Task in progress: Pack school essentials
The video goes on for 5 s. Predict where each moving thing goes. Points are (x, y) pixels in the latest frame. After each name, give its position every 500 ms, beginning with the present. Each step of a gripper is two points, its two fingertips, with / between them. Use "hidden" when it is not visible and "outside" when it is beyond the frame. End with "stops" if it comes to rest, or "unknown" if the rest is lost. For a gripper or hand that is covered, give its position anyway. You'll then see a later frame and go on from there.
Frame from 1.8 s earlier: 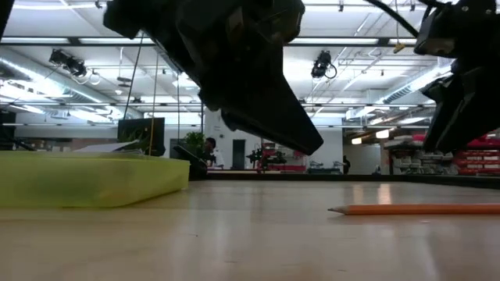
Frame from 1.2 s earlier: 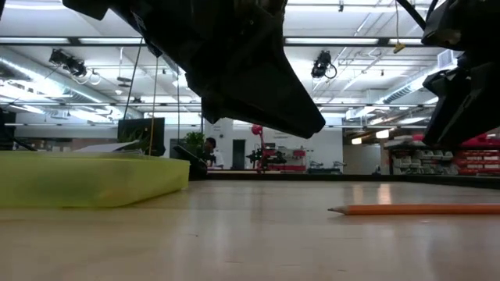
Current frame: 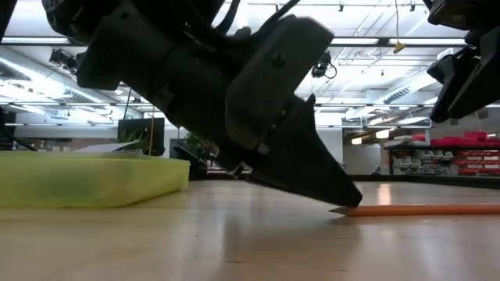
orange pencil: (441, 209) (441, 209) (441, 210) (438, 195) (438, 191) (439, 191) (438, 190) (435, 186) (421, 174) (403, 159) (401, 157)
robot's left gripper: (346, 198)/(354, 198) (347, 200)/(348, 200) (340, 209)/(342, 209) (332, 217)/(334, 217) (332, 219)/(333, 220) (332, 220)/(333, 221) (333, 214)/(336, 215) (335, 192)/(358, 191) (350, 164)/(376, 159) (354, 166)/(374, 161) (360, 165)/(366, 164)
robot's right gripper: (451, 117)/(434, 121) (450, 115)/(433, 120) (454, 115)/(436, 120) (473, 116)/(450, 123) outside/(473, 164) outside/(495, 203) outside outside outside/(493, 195) (470, 184)/(464, 183) (469, 183)/(463, 183)

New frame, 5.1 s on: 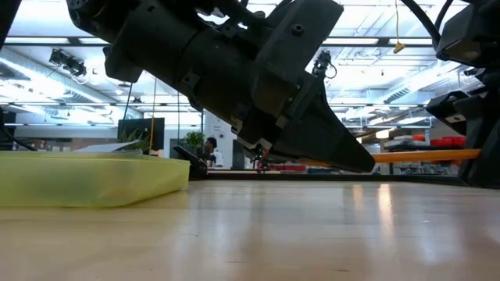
orange pencil: (401, 157) (394, 169) (360, 167) (282, 144) (209, 108) (137, 108) (116, 115) (114, 118) (116, 119) (120, 119) (118, 128)
robot's left gripper: (361, 165)/(365, 164) (355, 172)/(358, 172) (330, 167)/(333, 166) (256, 141)/(258, 140) (185, 101)/(187, 101) (105, 96)/(107, 96) (82, 99)/(83, 99) (93, 103)/(94, 103) (98, 107)/(100, 107) (105, 110)/(108, 109) (106, 110)/(111, 109)
robot's right gripper: (469, 183)/(462, 183) (480, 184)/(450, 181) (457, 126)/(428, 130) (428, 96)/(411, 101) (435, 95)/(416, 101) (431, 93)/(414, 98) (430, 93)/(413, 98) (430, 93)/(413, 98) (424, 78)/(409, 89) stops

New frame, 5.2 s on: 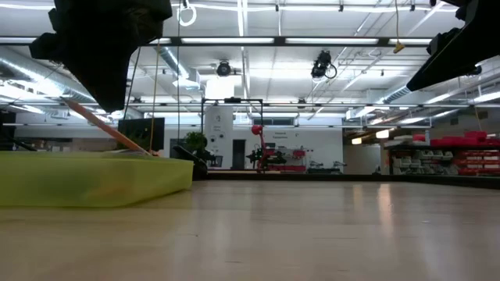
orange pencil: (116, 134) (115, 136) (119, 135) (128, 146) (134, 156) (131, 165) (129, 173) stops
robot's left gripper: (111, 109)/(119, 107) (101, 111)/(110, 108) (78, 115)/(82, 114) (97, 130)/(100, 129) (116, 128)/(119, 126) (126, 154)/(128, 152) (118, 161)/(120, 159) (148, 122)/(148, 121) (150, 116)/(150, 115) (162, 79)/(162, 78) (144, 99)/(144, 99)
robot's right gripper: (424, 79)/(408, 89) (424, 77)/(408, 89) (424, 77)/(408, 89) (423, 74)/(407, 86) (422, 73)/(406, 85) (421, 72)/(406, 85) (420, 71)/(405, 84) (419, 69)/(403, 77) (423, 55)/(407, 66) (421, 17)/(407, 34) outside/(408, 13)

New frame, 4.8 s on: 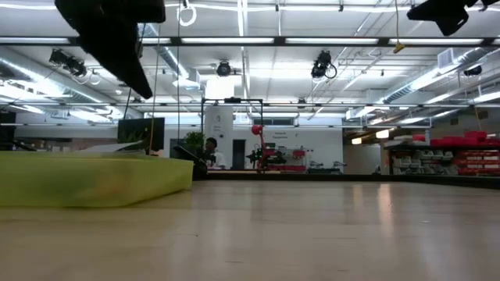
robot's left gripper: (148, 95)/(148, 95) (142, 94)/(142, 94) (141, 93)/(141, 93) (144, 79)/(144, 79) (145, 49)/(145, 49) (146, 56)/(146, 56) (146, 54)/(146, 54) (146, 61)/(146, 61) (145, 69)/(145, 69) (144, 73)/(144, 73) (143, 75)/(143, 75)
robot's right gripper: outside/(407, 17) outside/(407, 9) outside/(409, 1) outside/(409, 5) (413, 13)/(411, 16) (404, 21)/(404, 23) (379, 31)/(378, 33) (364, 39)/(364, 39) (374, 43)/(374, 43) (374, 50)/(374, 50) (374, 59)/(374, 60)

